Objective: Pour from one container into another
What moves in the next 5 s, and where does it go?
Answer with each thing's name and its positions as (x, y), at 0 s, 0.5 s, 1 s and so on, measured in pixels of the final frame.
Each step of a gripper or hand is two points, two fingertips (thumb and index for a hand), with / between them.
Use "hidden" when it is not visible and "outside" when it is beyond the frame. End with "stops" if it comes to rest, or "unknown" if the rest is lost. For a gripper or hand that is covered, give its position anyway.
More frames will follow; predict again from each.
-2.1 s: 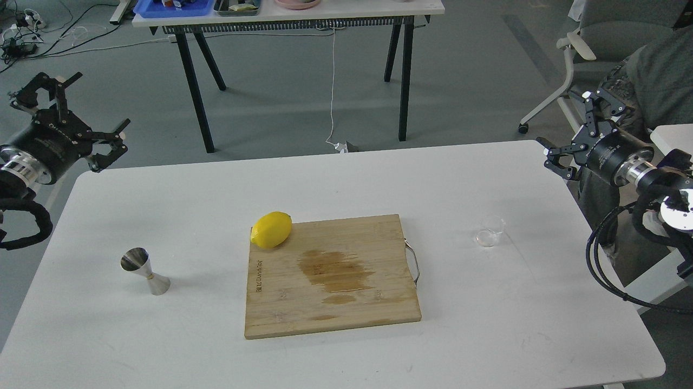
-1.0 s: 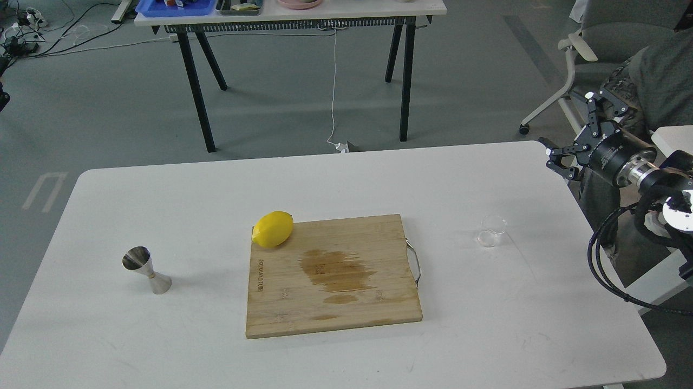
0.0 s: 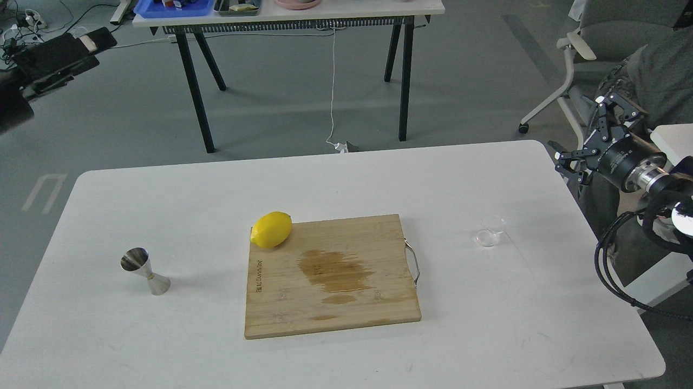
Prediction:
robot's left gripper: (109, 49)/(91, 69) (83, 93)/(50, 98) (92, 159)/(49, 148) (80, 267)/(37, 260) (124, 302)/(85, 299) (143, 301)/(105, 301) (152, 292)/(115, 292) (168, 287)/(131, 286) (175, 280)/(140, 279) (177, 272)/(144, 271) (161, 270)/(155, 271)
robot's right gripper: (580, 105)/(549, 146) (581, 111)/(551, 152) (586, 118)/(556, 158) (592, 122)/(562, 162) (595, 122)/(564, 161) (596, 121)/(565, 160) (600, 121)/(569, 160) (605, 123)/(573, 162) (606, 125)/(574, 164) (615, 127)/(582, 166) (615, 127)/(582, 166)

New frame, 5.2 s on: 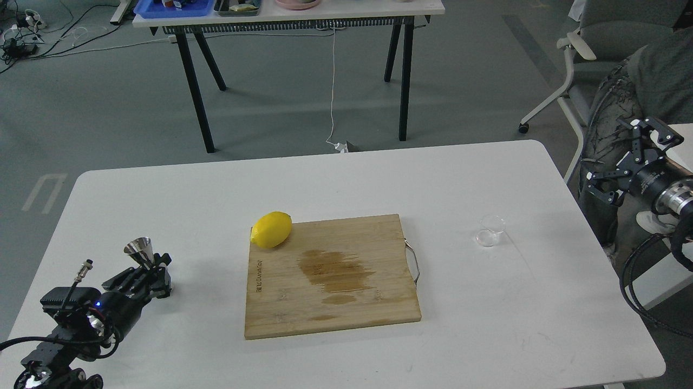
steel jigger: (149, 265) (153, 165) (235, 82) (340, 131) (350, 205) (345, 235) (340, 242) (337, 248) (337, 255) (338, 260) (339, 263)
human hand on the left: outside outside outside (671, 93)/(671, 106) (669, 85)/(670, 98) (664, 73)/(666, 85) outside outside outside outside outside
human hand on the right: outside outside outside outside (670, 96)/(666, 113) (663, 82)/(659, 98) (643, 69)/(639, 81) (626, 61)/(627, 74) (630, 64)/(631, 76) stops
robot's left gripper: (160, 265)/(157, 265) (155, 212)/(152, 212) (243, 62)/(239, 61) (386, 126)/(383, 124) (358, 224)/(356, 222) (355, 239)/(351, 235) (350, 243)/(343, 236) (351, 248)/(341, 239) (352, 251)/(339, 238) (354, 265)/(330, 242) (356, 267)/(329, 241)

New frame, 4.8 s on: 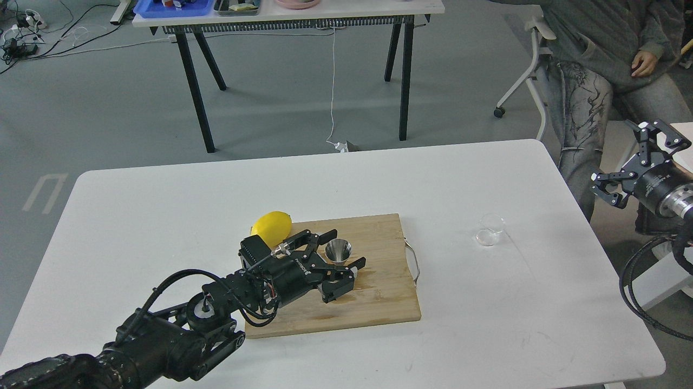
robot's left gripper: (356, 266)/(329, 241) (354, 276)/(328, 251) (354, 278)/(327, 254) (353, 288)/(326, 263) (350, 291)/(323, 267) (331, 288)/(305, 265) (233, 246)/(204, 231) (151, 111)/(144, 134) (130, 94)/(154, 134) (154, 109)/(179, 147) (158, 119)/(181, 157)
robot's right gripper: (622, 130)/(586, 168) (622, 130)/(586, 168) (622, 133)/(587, 170) (623, 135)/(587, 172) (623, 135)/(588, 172) (623, 137)/(588, 174) (629, 139)/(593, 175) (627, 137)/(590, 173) (639, 113)/(598, 151) outside/(632, 99) (655, 186)/(608, 185)

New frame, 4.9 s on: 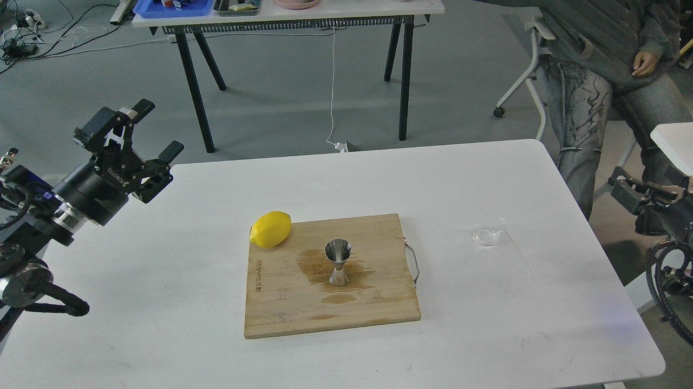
human hand on the left: outside outside outside outside outside (628, 36)/(630, 48) (667, 73)/(663, 85) outside outside outside outside
human hand on the right: (633, 65)/(633, 76) (633, 66)/(633, 77) (633, 66)/(633, 77) (633, 66)/(633, 77) (633, 66)/(633, 77) (621, 71)/(619, 87) (619, 90)/(619, 99) outside outside outside outside
robot's left gripper: (158, 117)/(182, 155) (159, 124)/(183, 161) (155, 130)/(178, 167) (156, 134)/(178, 171) (154, 135)/(177, 172) (152, 138)/(173, 174) (150, 141)/(171, 177) stops
robot's right gripper: (663, 168)/(615, 168) (594, 242)/(553, 248) (556, 250)/(520, 263) (536, 242)/(501, 256) (514, 234)/(481, 249) (505, 229)/(472, 246) (503, 225)/(470, 241) (496, 223)/(466, 238) (497, 226)/(470, 240) stops

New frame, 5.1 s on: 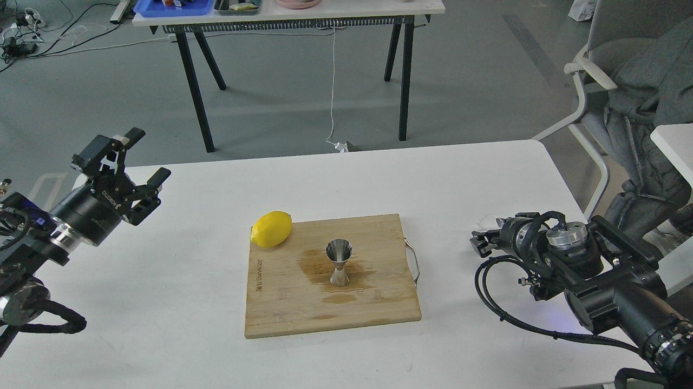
small clear glass beaker: (491, 231) (490, 231) (488, 230) (487, 230) (482, 223) (468, 201) (397, 156) (350, 156) (345, 180) (345, 204) (342, 206)
robot's left gripper: (147, 145)/(169, 181) (147, 145)/(168, 181) (145, 146)/(166, 183) (144, 149)/(165, 185) (144, 149)/(165, 186) (145, 149)/(166, 186) (152, 156)/(171, 192) (165, 167)/(184, 202) (169, 169)/(188, 204) stops
robot's right gripper: (494, 227)/(473, 239) (493, 228)/(474, 238) (492, 228)/(474, 238) (490, 229)/(474, 238) (488, 228)/(472, 237) (470, 205)/(456, 215) (394, 150)/(385, 168) (342, 153)/(340, 174) (344, 166)/(348, 187) (341, 193)/(350, 211) (335, 205)/(347, 221)

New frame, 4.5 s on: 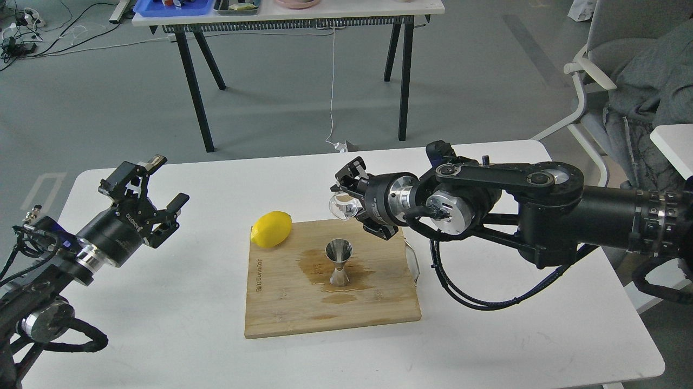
small clear glass beaker: (345, 204) (343, 206) (340, 208) (334, 215) (329, 219) (330, 225) (326, 221) (323, 222) (321, 222) (322, 225) (325, 227)
human hand on the left: outside outside outside outside outside outside (667, 86)/(672, 105) outside outside outside (619, 43)/(606, 50)
human hand on the right: outside outside outside outside outside outside outside outside (630, 132)/(630, 143) (622, 131)/(623, 142) (648, 131)/(653, 134)
robot's right gripper: (341, 191)/(349, 209) (335, 205)/(348, 221) (333, 200)/(348, 211) (326, 205)/(343, 212) (319, 212)/(336, 218) (322, 225)/(339, 228) (319, 222)/(336, 223) (316, 225)/(332, 225) (315, 223)/(331, 222) (315, 227)/(331, 225) (320, 230)/(335, 227)

